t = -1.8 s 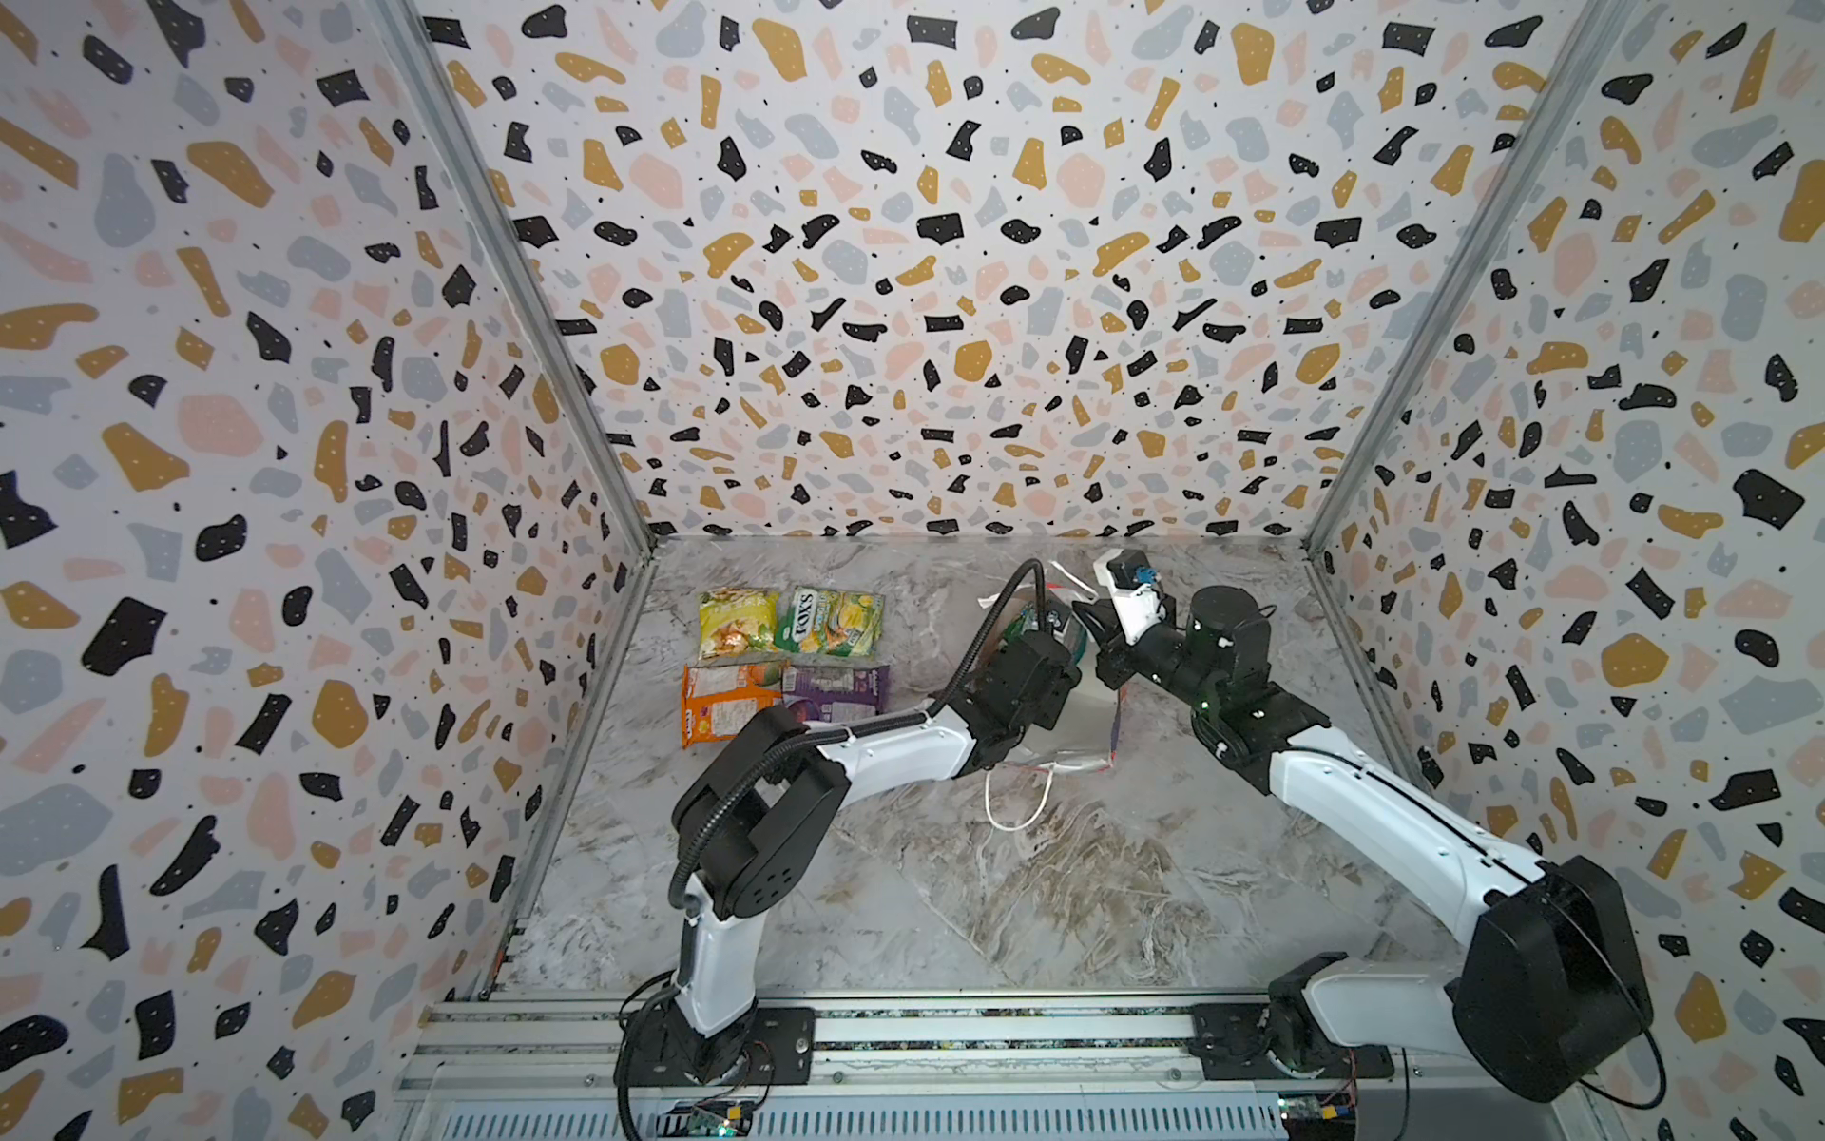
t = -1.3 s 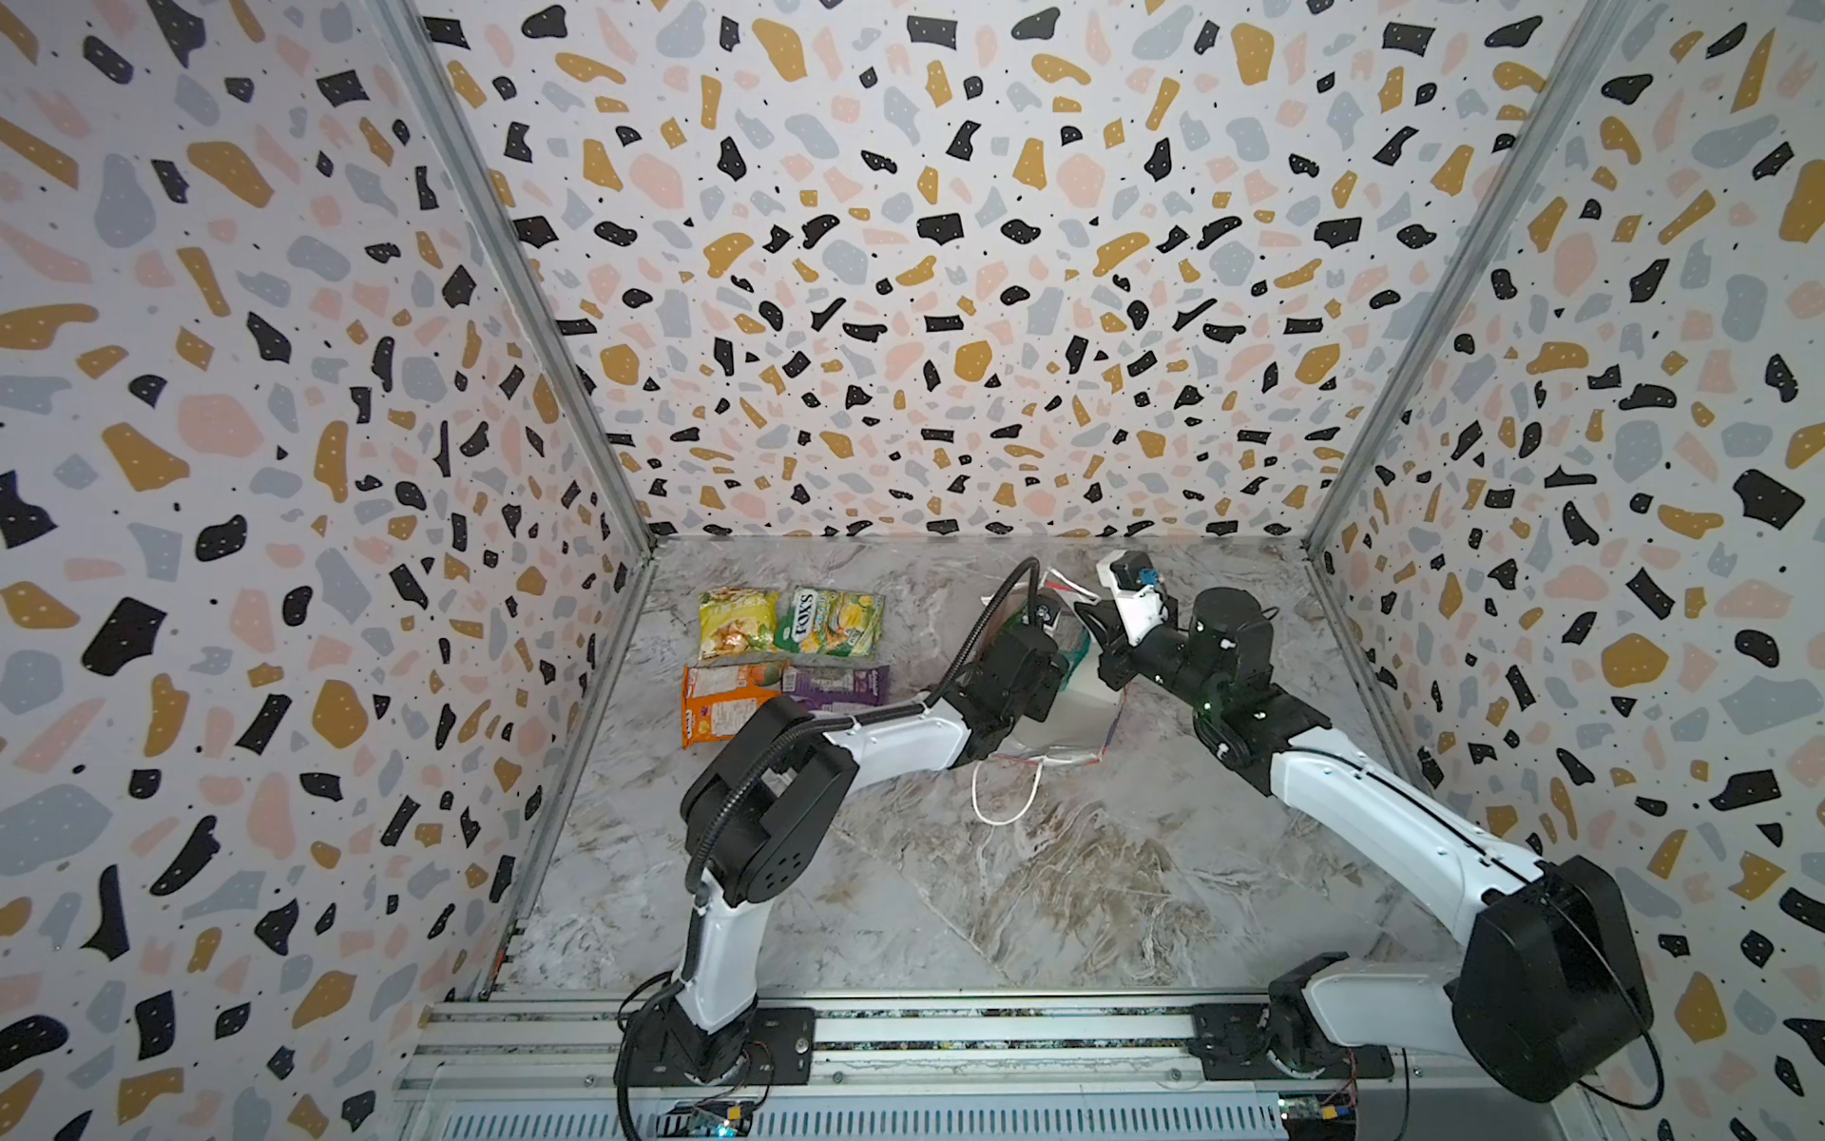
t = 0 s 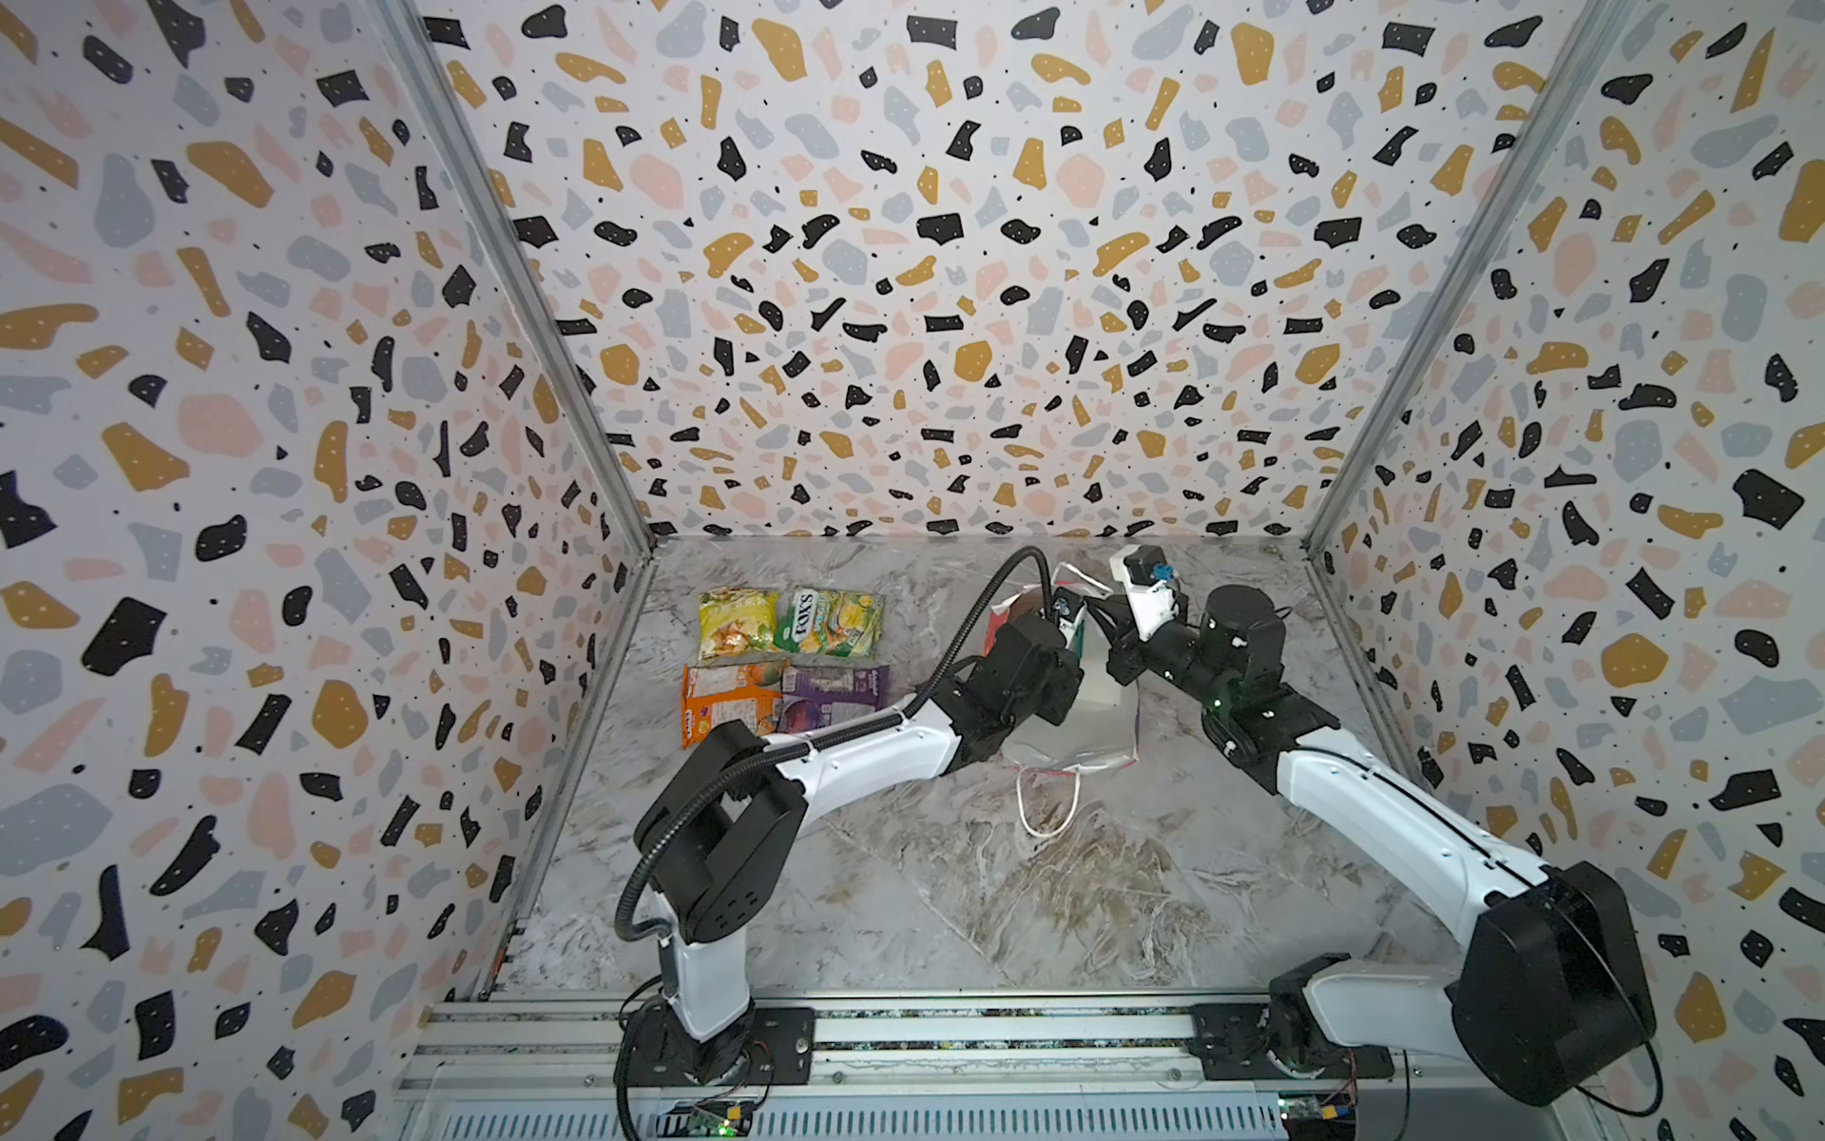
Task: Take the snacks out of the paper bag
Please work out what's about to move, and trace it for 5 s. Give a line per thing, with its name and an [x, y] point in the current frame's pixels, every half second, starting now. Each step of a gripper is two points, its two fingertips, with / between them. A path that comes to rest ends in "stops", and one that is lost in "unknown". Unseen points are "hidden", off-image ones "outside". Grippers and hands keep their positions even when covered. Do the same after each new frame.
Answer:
left gripper: [1052, 630]/[1067, 642] [1052, 633]/[1067, 645] [1056, 631]/[1070, 642] [1059, 628]/[1074, 640] [1058, 643]/[1082, 660] [1060, 659]/[1086, 673] [1056, 632]/[1084, 646] [1060, 622]/[1089, 636] [1064, 633]/[1084, 645] [1059, 635]/[1068, 641] [1053, 634]/[1061, 640]

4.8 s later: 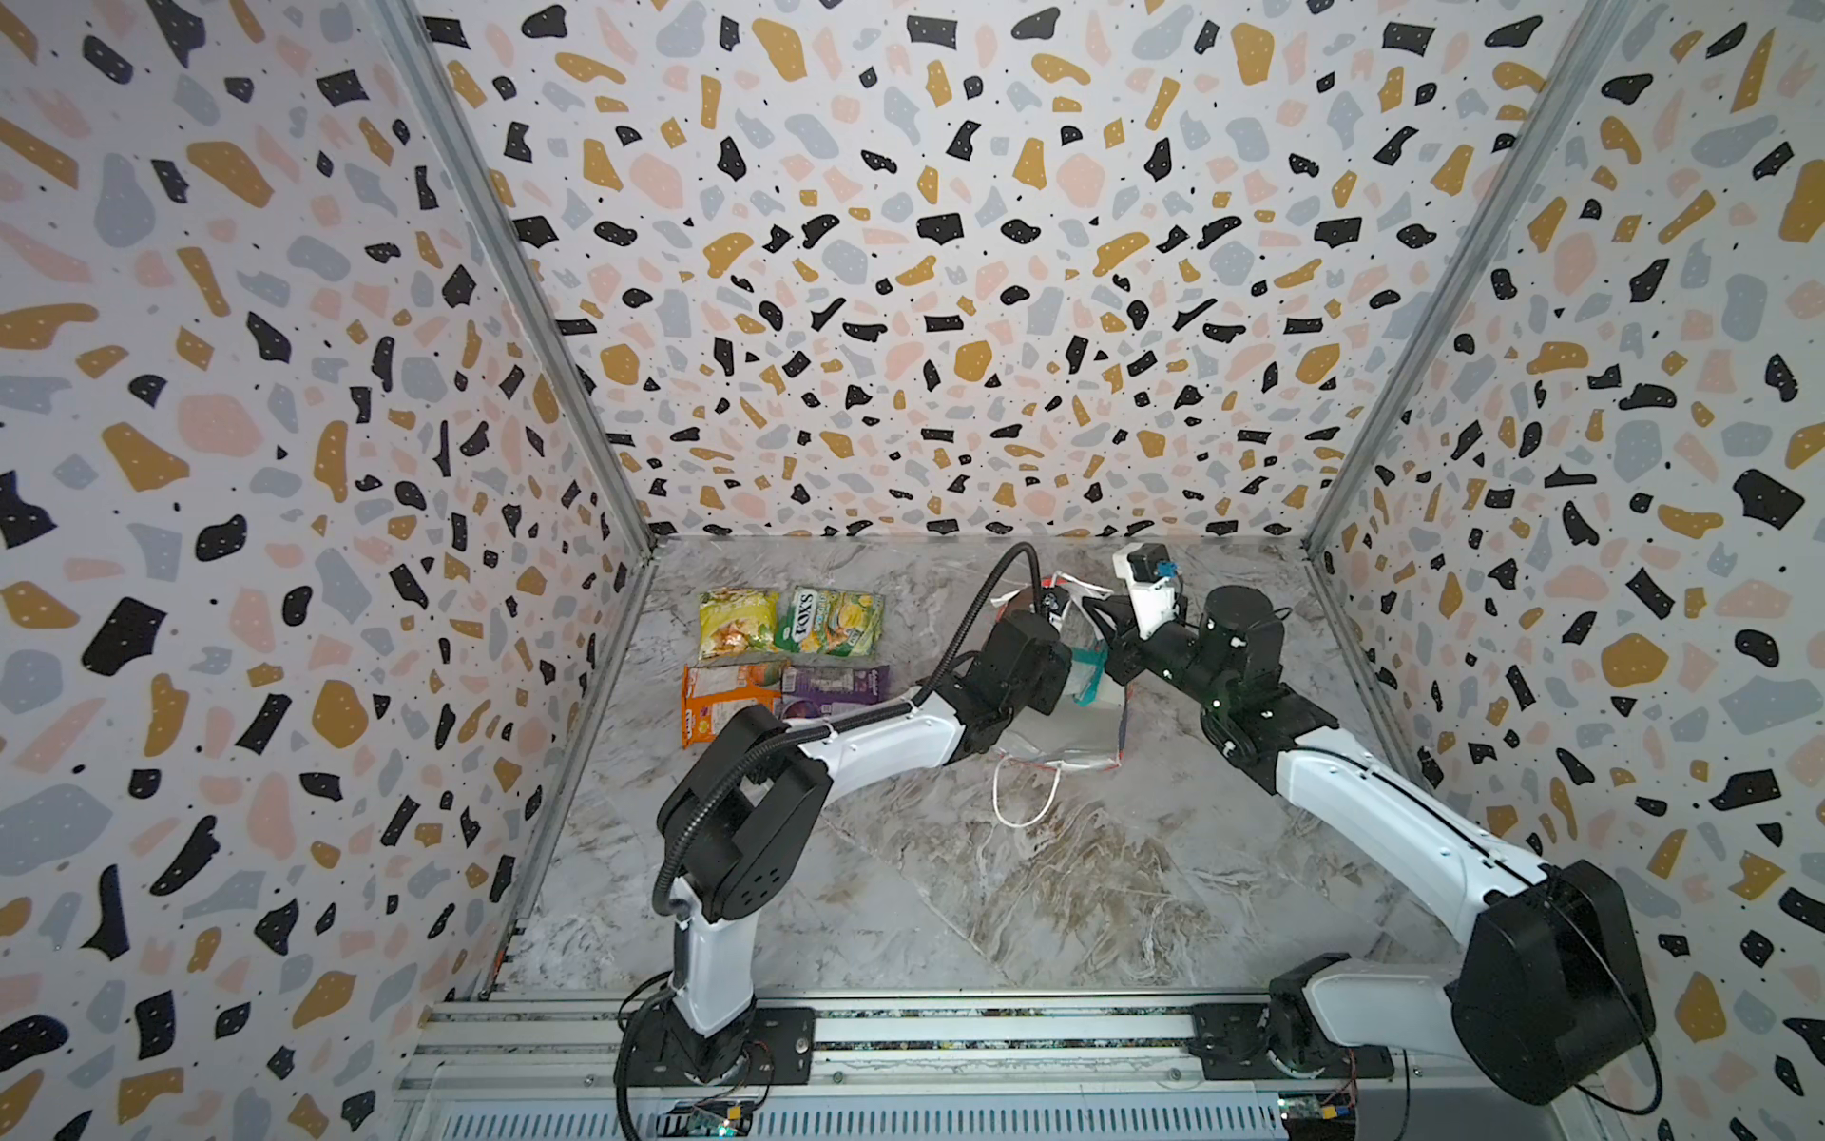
teal snack packet: [1069, 659] [1069, 650] [1021, 641] [926, 669] [825, 741] [789, 751] [774, 750] [810, 759] [813, 783] [807, 802] [807, 802]
left gripper: [1055, 633]/[1064, 639] [1049, 636]/[1058, 642] [997, 642]/[1004, 649] [902, 671]/[907, 680] [804, 732]/[810, 740] [776, 739]/[782, 747] [764, 735]/[770, 743] [787, 742]/[793, 750] [778, 749]/[797, 760] [806, 758]/[831, 771] [864, 778]/[881, 795]

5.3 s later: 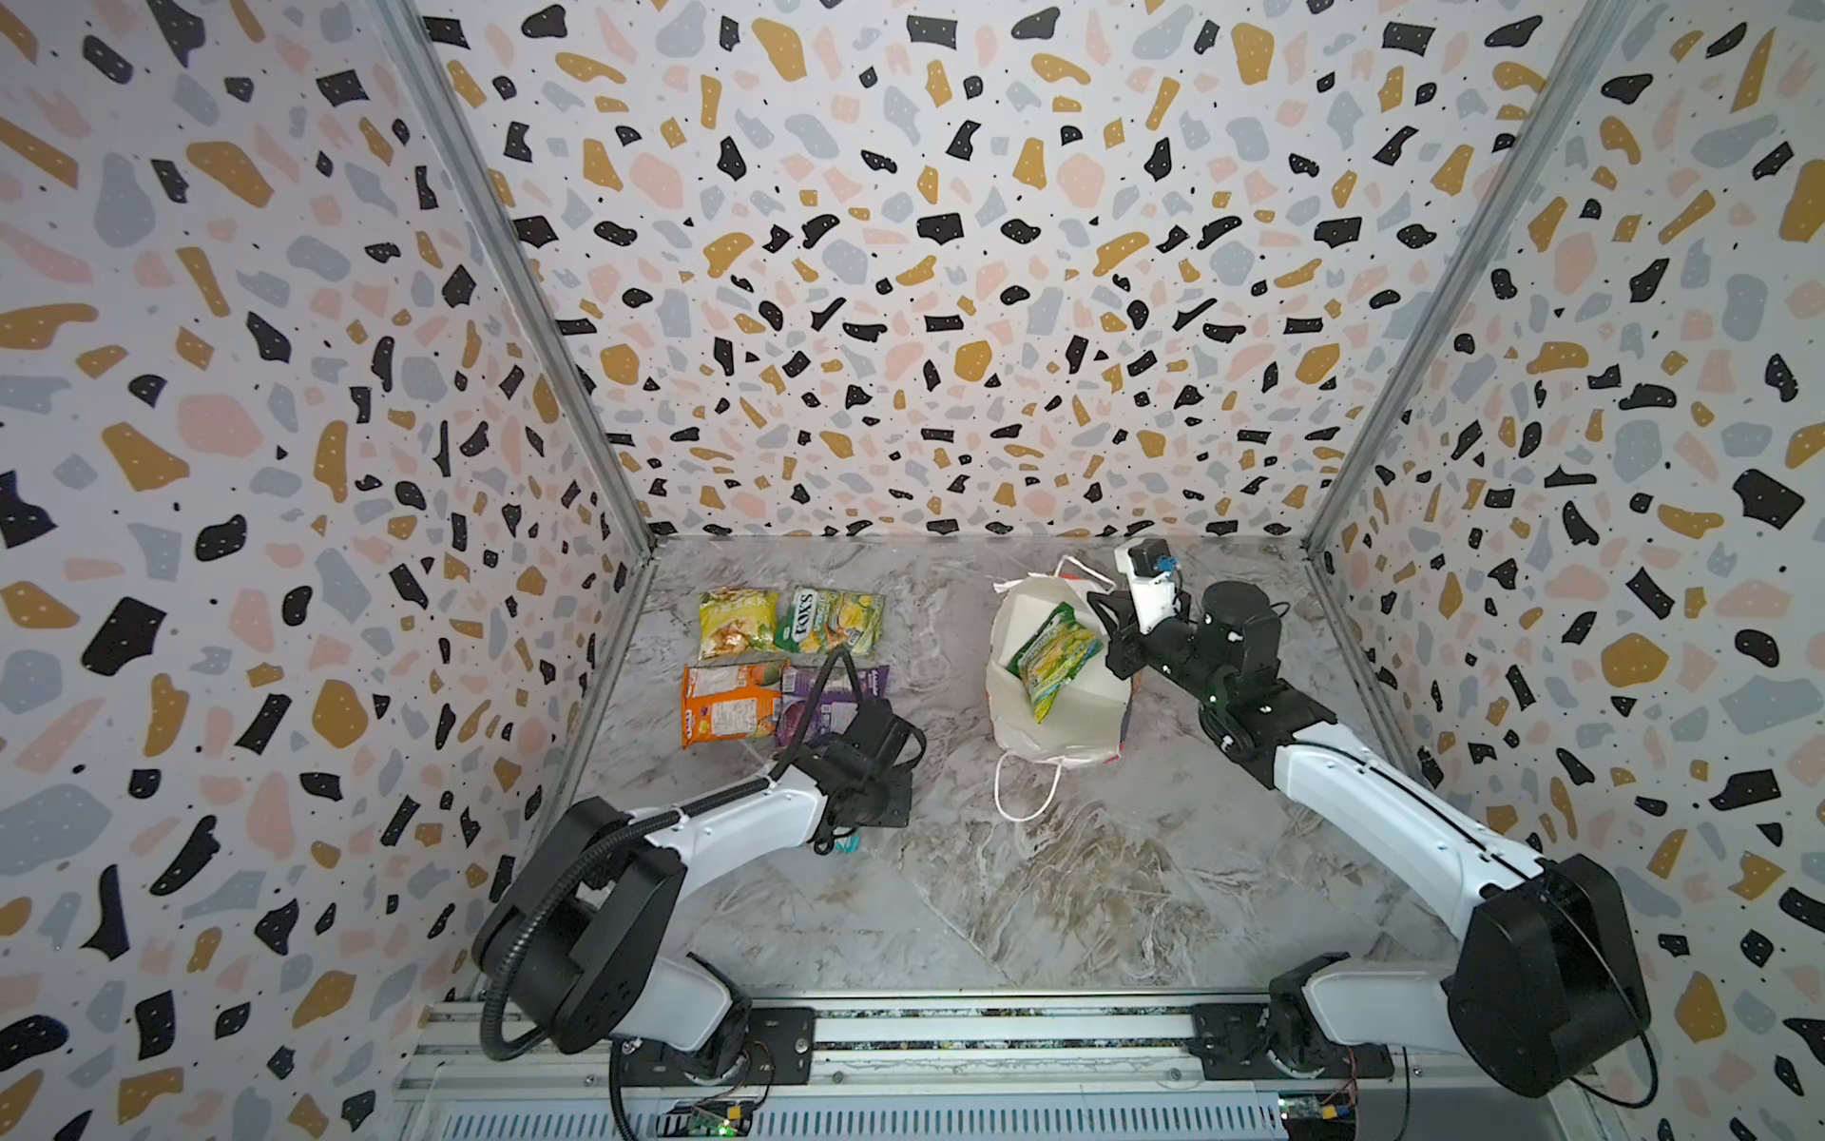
teal snack packet: [807, 802] hidden hidden [724, 802] [724, 802] hidden hidden hidden hidden [724, 802] [724, 802]
left gripper: [864, 799]/[875, 816] [829, 796]/[840, 813] [794, 794]/[805, 811] [799, 747]/[819, 760] [954, 690]/[972, 711] [1018, 670]/[1038, 691] [1050, 659]/[1073, 678] [1061, 650]/[1086, 667] [1068, 650]/[1094, 667] stops

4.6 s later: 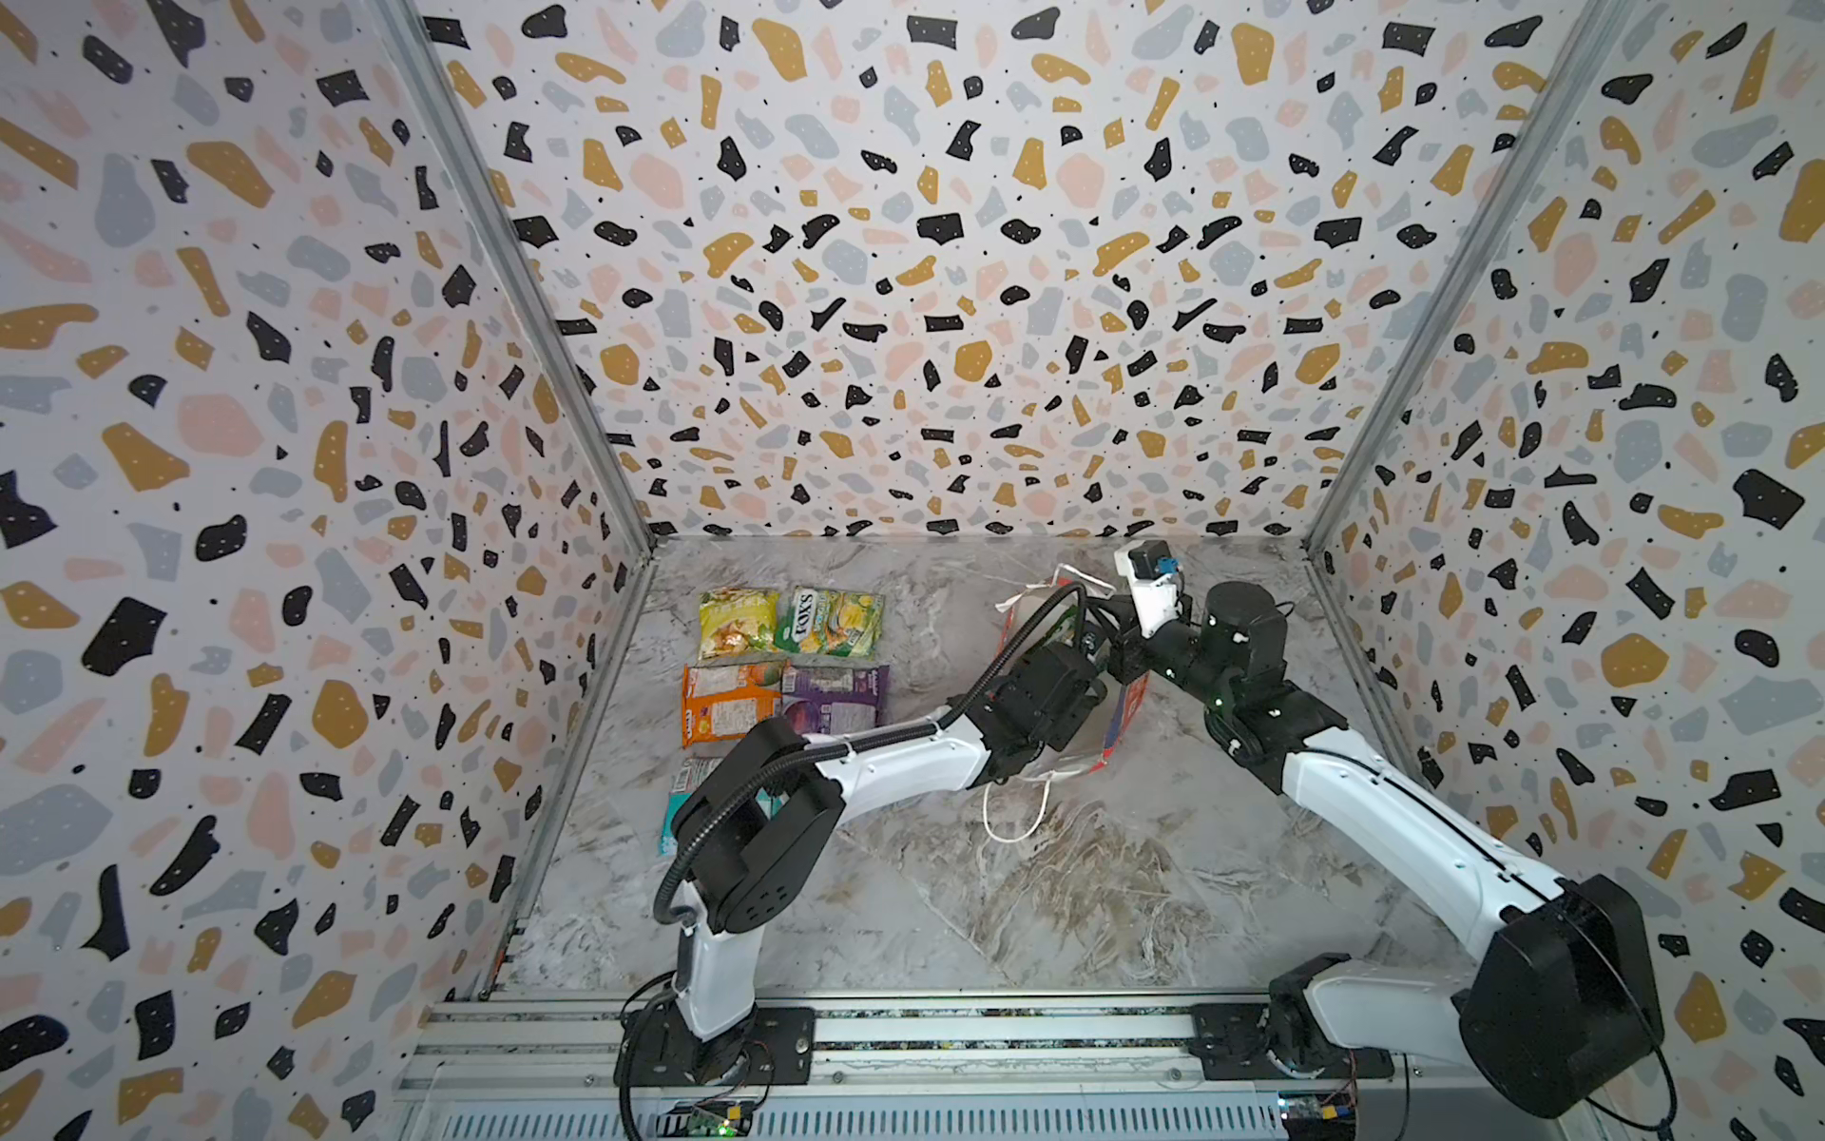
left gripper: [1078, 645]/[1104, 662] [1078, 652]/[1102, 669] [1079, 664]/[1101, 681] [1081, 676]/[1100, 692] [1080, 677]/[1094, 689] [1075, 681]/[1084, 689] [1063, 691]/[1069, 700] [1055, 696]/[1061, 705] [1045, 702]/[1052, 712] [1028, 707]/[1038, 725] [1015, 709]/[1027, 731]

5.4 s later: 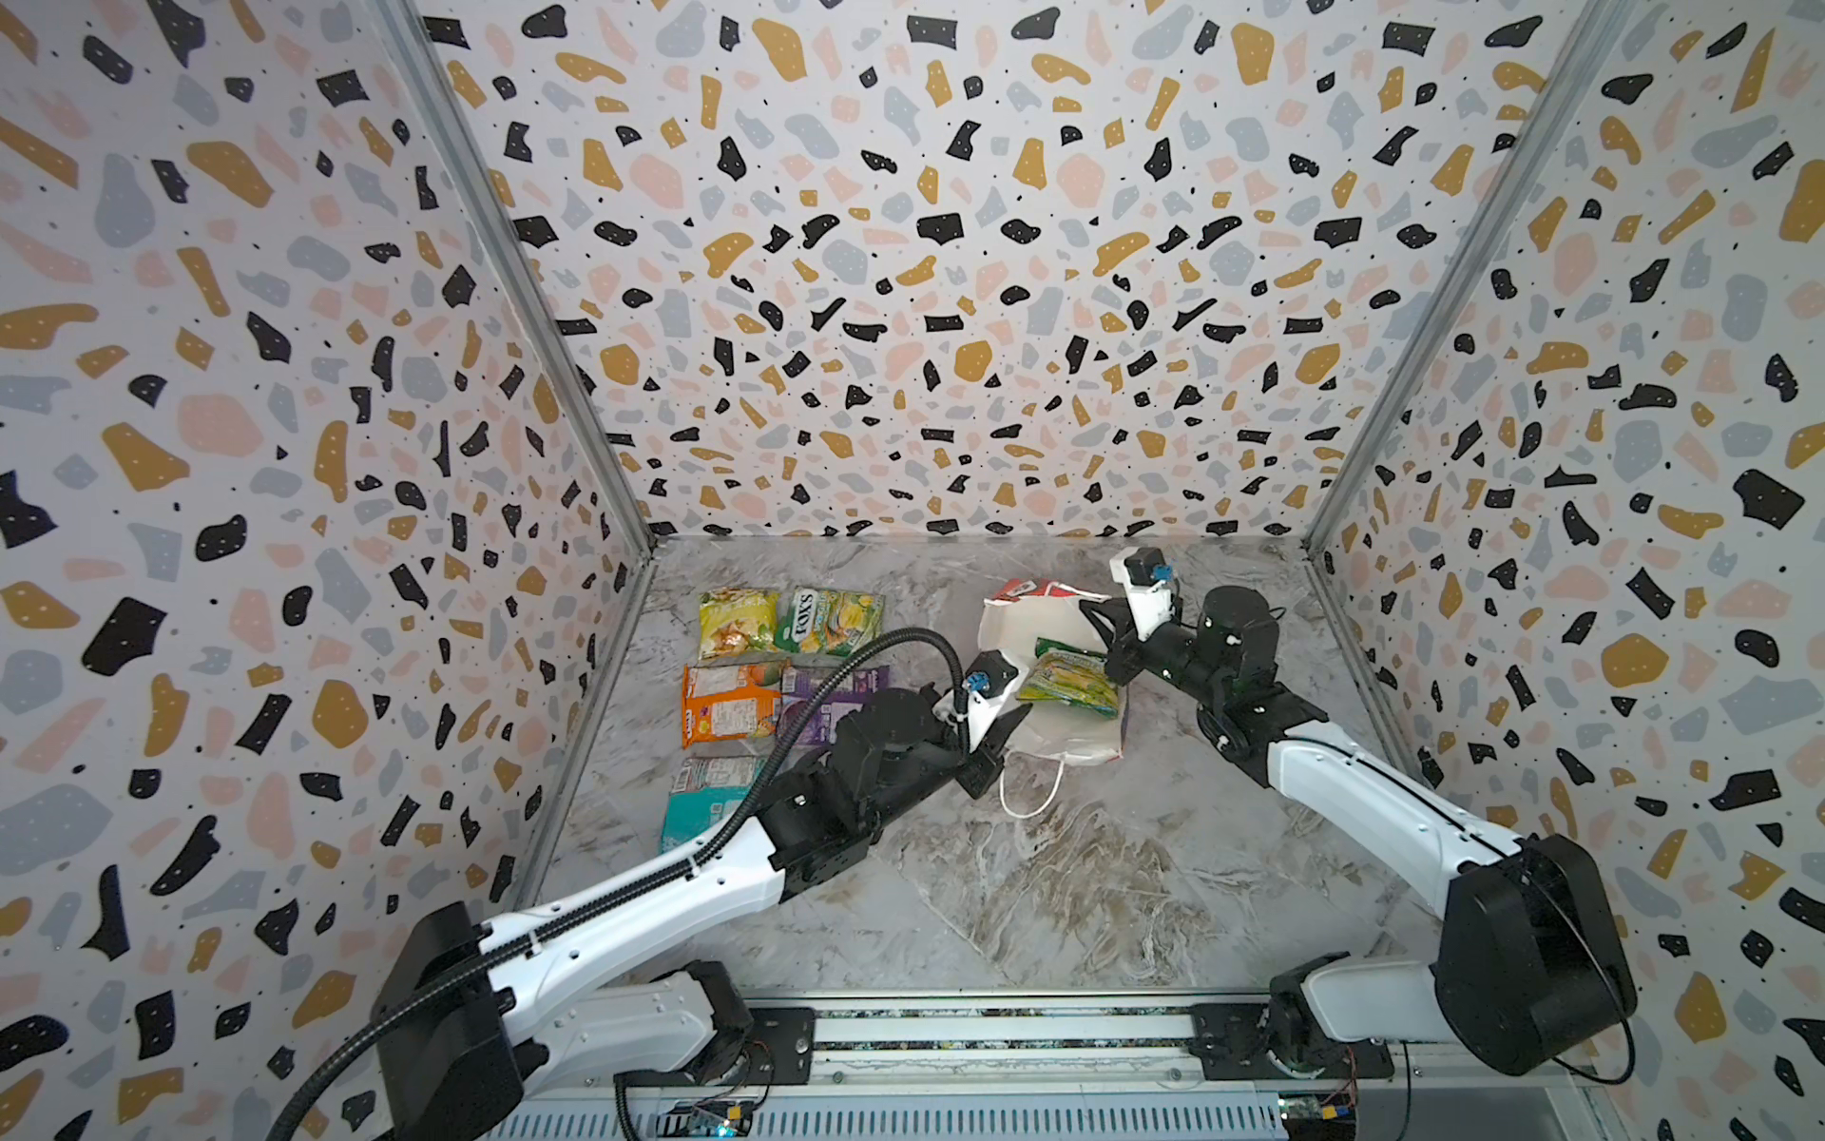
red and white paper bag: [1049, 670] [1044, 685] [1045, 688] [1046, 696] [1044, 696] [1046, 693] [1057, 681] [1060, 648] [1046, 620] [1046, 637] [1046, 650]
green and yellow snack packet: [1067, 676] [1058, 687] [1058, 689] [1055, 693] [1055, 687] [1061, 699] [1081, 712] [1069, 667] [913, 616] [886, 714] [864, 793]
left gripper: [1012, 705]/[1027, 722] [1052, 716]/[1067, 745] [1075, 714]/[1086, 745] [1098, 716]/[1104, 747] [1089, 710]/[1095, 736] [1086, 713]/[1089, 722] [1088, 715]/[1091, 724] [1029, 686]/[1035, 694] [867, 637]/[872, 646] [867, 711]/[871, 721] [867, 770]/[870, 782]
right gripper: [1081, 599]/[1078, 608] [1067, 628]/[1064, 636] [1070, 624]/[1067, 633] [1072, 622]/[1069, 630] [1072, 625]/[1069, 633] [1075, 616]/[1072, 625] [1080, 601]/[1077, 610] [1089, 572]/[1086, 580] [1100, 555]/[1097, 564] [1110, 565]/[1107, 574] [1118, 573]/[1115, 582]

